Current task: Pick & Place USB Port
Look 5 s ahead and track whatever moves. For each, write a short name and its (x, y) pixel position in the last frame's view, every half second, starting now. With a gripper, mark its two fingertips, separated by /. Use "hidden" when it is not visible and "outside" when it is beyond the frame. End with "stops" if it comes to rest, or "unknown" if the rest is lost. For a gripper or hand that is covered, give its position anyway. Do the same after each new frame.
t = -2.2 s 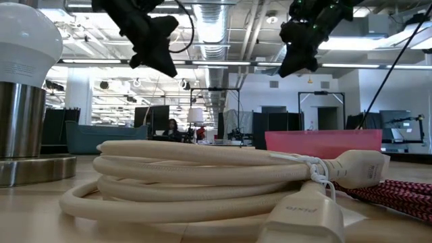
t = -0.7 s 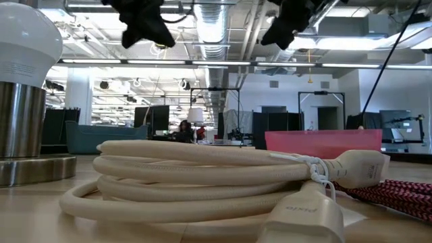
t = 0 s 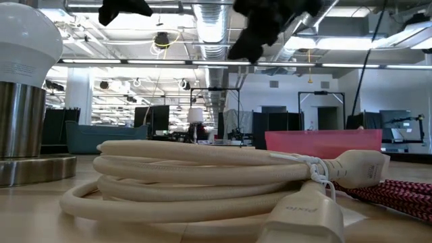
robot's left gripper: (152, 14)/(152, 14) (142, 18)/(142, 18) (131, 9)/(131, 9) (113, 42)/(113, 41) (117, 80)/(117, 80) (129, 84)/(129, 84) (132, 85)/(132, 84) (133, 84)/(133, 84) (133, 84)/(134, 84) (135, 82)/(136, 82) (137, 106)/(138, 105)
robot's right gripper: (231, 56)/(230, 59) (190, 65)/(186, 68) (171, 104)/(166, 103) (167, 72)/(168, 75) (190, 53)/(190, 60) (200, 52)/(198, 58) (230, 55)/(228, 59) (256, 25)/(254, 29) outside outside (260, 3)/(260, 7)

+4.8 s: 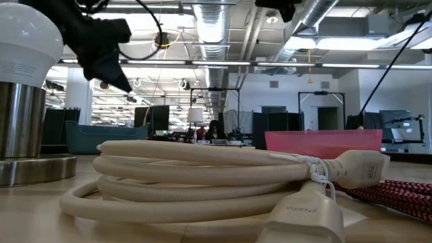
beige coiled cable: (126, 153) (126, 153) (126, 153) (126, 153) (125, 153) (122, 153) (121, 153) (121, 153) (116, 154) (107, 154) (105, 154)
robot's left gripper: (131, 91)/(131, 91) (141, 127)/(141, 127) (139, 135)/(139, 134) (135, 145)/(136, 144) (131, 150)/(131, 149) (134, 147)/(134, 144) (142, 141)/(141, 138) (140, 139)/(140, 135) (128, 153)/(128, 150) (117, 155)/(115, 151) (119, 153)/(117, 147)
robot's right gripper: (256, 0)/(255, 4) (273, 6)/(272, 10) outside/(286, 2) outside outside outside outside outside outside stops

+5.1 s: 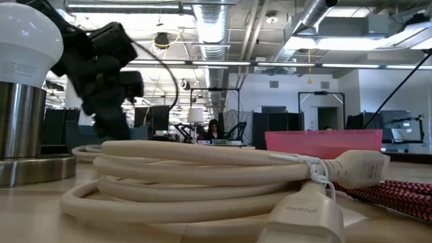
beige coiled cable: (105, 154) (105, 154) (105, 154) (105, 154) (105, 154) (108, 152) (139, 128) (204, 74) (242, 75) (265, 72) (266, 70)
robot's left gripper: (128, 146)/(127, 138) (161, 130)/(165, 121) (175, 107)/(181, 97) (121, 115)/(125, 113) (104, 147)/(111, 148) (121, 157)/(125, 157) (139, 141)/(140, 141) (195, 81)/(195, 80) (232, 80)/(232, 80) (253, 77)/(254, 77) (254, 75)/(254, 75)
robot's right gripper: outside outside (306, 12)/(307, 15) (307, 16)/(308, 19) (307, 16)/(308, 19) (307, 16)/(308, 19) (307, 16)/(308, 19) (310, 14)/(311, 17) (314, 14)/(314, 16) (316, 13)/(317, 16) (302, 40)/(307, 47)

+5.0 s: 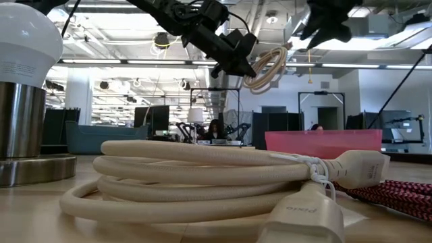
beige coiled cable: (266, 70) (265, 71) (266, 73) (277, 66) (297, 92) (305, 115) (311, 132) (319, 142) stops
robot's left gripper: (254, 75)/(254, 75) (252, 75)/(253, 75) (252, 75)/(253, 74) (244, 64)/(250, 61) (212, 63)/(220, 61) (174, 46)/(180, 43) (162, 46)/(167, 43) (161, 47)/(167, 44) (163, 46)/(169, 43) stops
robot's right gripper: (302, 40)/(307, 47) (275, 48)/(282, 57) (280, 55)/(280, 55) (290, 50)/(291, 50) (315, 68)/(315, 68) (314, 101)/(314, 101) (319, 111)/(323, 114) (314, 62)/(318, 67) (314, 10)/(315, 18) (304, 16)/(305, 25) outside/(313, 7)

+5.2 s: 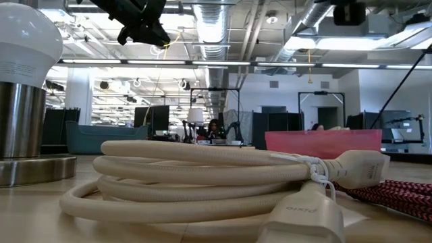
red braided cable: (381, 196) (381, 196) (381, 196) (381, 196) (381, 196) (381, 196) (377, 187) (342, 112) (293, 73) (260, 61) (236, 52)
beige Pixio HDMI cable: (226, 186) (226, 186) (226, 186) (226, 186) (226, 186) (226, 186) (225, 183) (213, 182) (209, 182) stops
robot's left gripper: (164, 45)/(169, 41) (158, 51)/(163, 48) (161, 50)/(166, 46) (161, 49)/(166, 46) (161, 49)/(166, 46) (161, 50)/(166, 46) (161, 49)/(165, 46) (161, 50)/(165, 46) (161, 50)/(165, 46) (166, 45)/(170, 40) (180, 27)/(182, 19)
robot's right gripper: outside/(316, 2) outside (316, 1)/(325, 14) (339, 34)/(353, 50) (329, 112)/(364, 137) (330, 173)/(355, 184) (343, 174)/(343, 174) (307, 99)/(307, 99) (277, 70)/(277, 70) (253, 60)/(253, 60) (230, 45)/(230, 45)

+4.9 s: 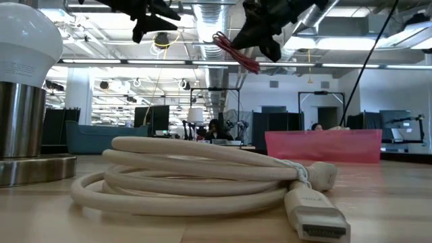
red braided cable: (236, 53) (233, 45) (229, 37) (225, 30) (225, 30) (218, 32) (176, 48) (130, 68) (109, 93) (97, 112) (99, 115)
robot's left gripper: (177, 28)/(180, 20) (203, 20)/(205, 11) (207, 25)/(210, 16) (208, 20)/(210, 10) (209, 15)/(210, 11) (208, 15)/(208, 14) (169, 24)/(169, 24) (132, 41)/(132, 41) (119, 64)/(119, 64) (105, 97)/(105, 97) (107, 100)/(112, 101)
robot's right gripper: (232, 48)/(232, 48) (227, 32)/(227, 32) (225, 27)/(225, 27) (223, 24)/(223, 24) (223, 24)/(223, 24) (224, 21)/(224, 24) (242, 44)/(243, 46) (243, 41)/(244, 44) (245, 45)/(246, 47) (244, 42)/(245, 45) (243, 41)/(244, 43)

